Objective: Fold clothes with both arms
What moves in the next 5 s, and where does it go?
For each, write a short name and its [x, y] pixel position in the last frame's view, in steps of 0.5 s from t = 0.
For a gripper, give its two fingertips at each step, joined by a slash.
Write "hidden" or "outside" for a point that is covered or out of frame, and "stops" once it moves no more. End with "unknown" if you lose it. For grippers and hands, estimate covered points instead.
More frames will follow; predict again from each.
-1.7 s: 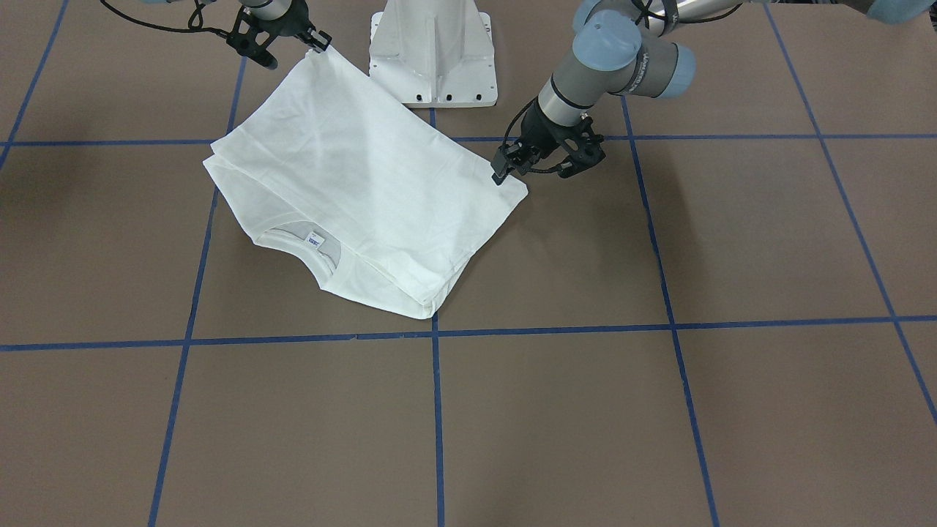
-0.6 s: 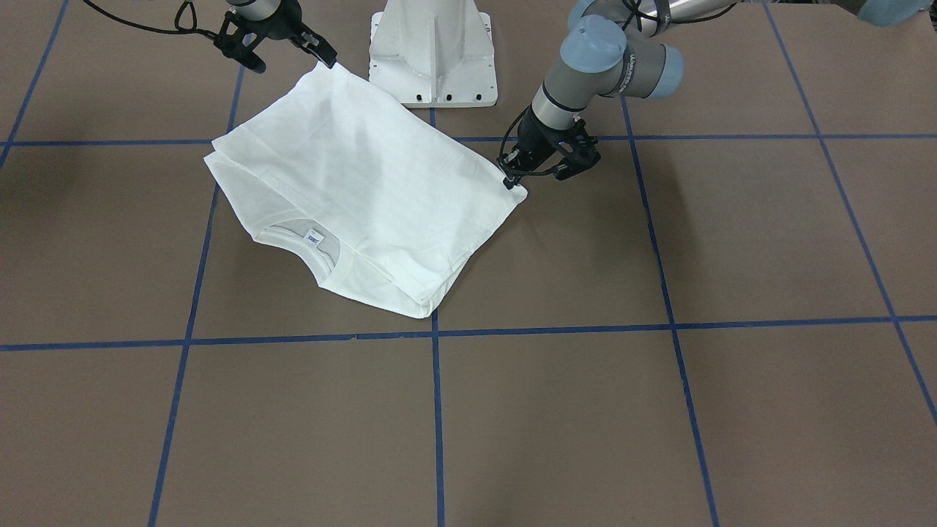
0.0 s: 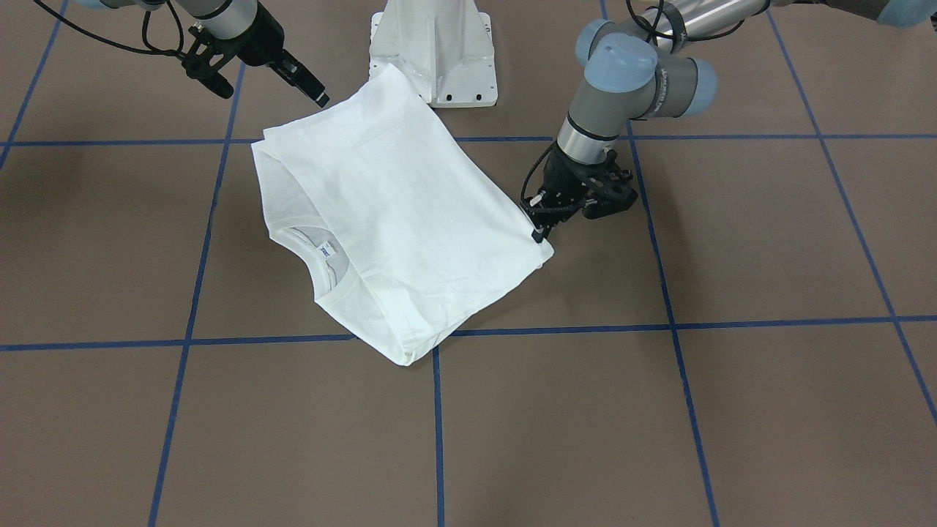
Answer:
white T-shirt: [394, 217] [415, 253] [436, 289] [442, 300] stops
robot's left gripper: [537, 244]/[537, 244] [550, 354]/[549, 355] [547, 403]/[543, 405] [565, 372]/[545, 380] [572, 364]/[552, 371] [574, 362]/[554, 369] [584, 331]/[565, 338] [563, 272]/[544, 278] [543, 225]/[526, 232] [531, 197]/[514, 204] [521, 158]/[505, 166]
robot's right gripper: [325, 104]/[293, 80] [319, 151]/[289, 128] [339, 167]/[307, 148] [365, 169]/[337, 147] [383, 171]/[360, 146] [382, 172]/[360, 147] [382, 171]/[365, 151] [383, 171]/[367, 154] [380, 170]/[370, 158] [373, 164]/[372, 164] [370, 156]/[369, 156]

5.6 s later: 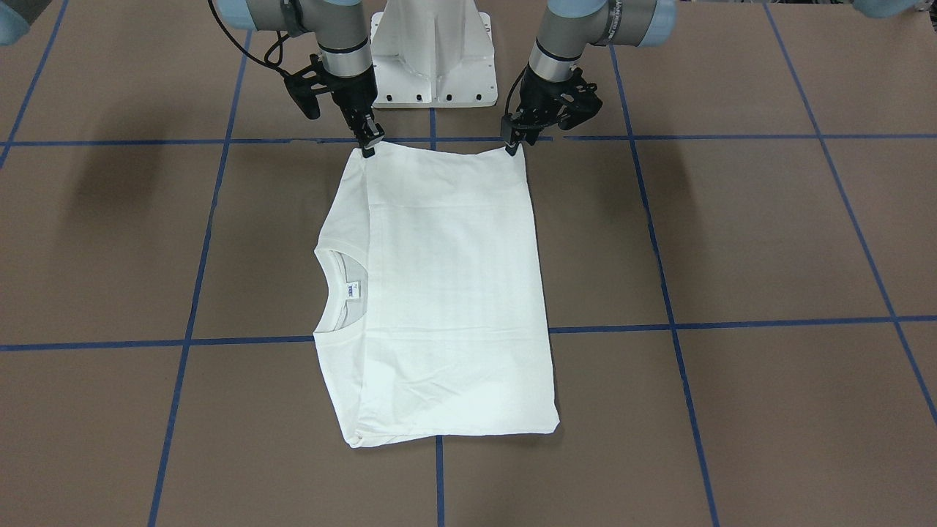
white T-shirt: [439, 294] [439, 294] [440, 269] [441, 225] [444, 234] [447, 252] [453, 267] [459, 282] stops
robot's left gripper: [529, 146]/[509, 156] [520, 154]/[517, 156] [509, 135]/[509, 135] [497, 64]/[497, 65] [506, 76]/[506, 76] [536, 158]/[536, 158] [554, 242]/[553, 242] [565, 287]/[565, 287] [597, 317]/[584, 321] [656, 332]/[631, 336] [781, 307]/[749, 301]
robot's right gripper: [369, 155]/[368, 155] [369, 155]/[368, 154] [369, 149]/[368, 148] [358, 105]/[357, 104] [355, 112]/[354, 112] [365, 195]/[364, 194] [388, 274]/[387, 273] [403, 313]/[402, 311] [397, 357]/[370, 332] [302, 388]/[259, 356] [102, 372]/[48, 356]

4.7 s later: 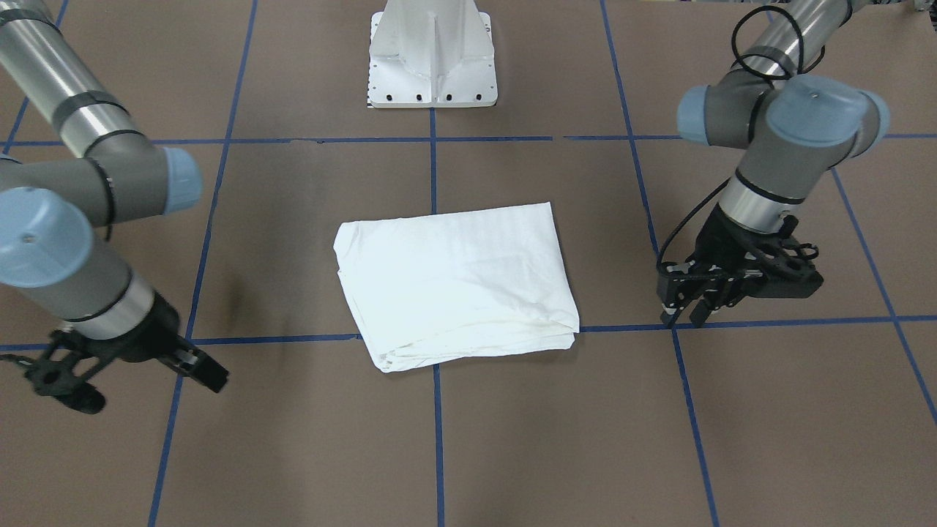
robot's left gripper: [697, 324]/[670, 324] [868, 290]/[833, 279] outside/[926, 235] outside/[920, 210] outside outside outside outside stops
robot's right gripper: [219, 384]/[171, 358] [1, 351]/outside outside outside outside outside outside outside outside outside outside

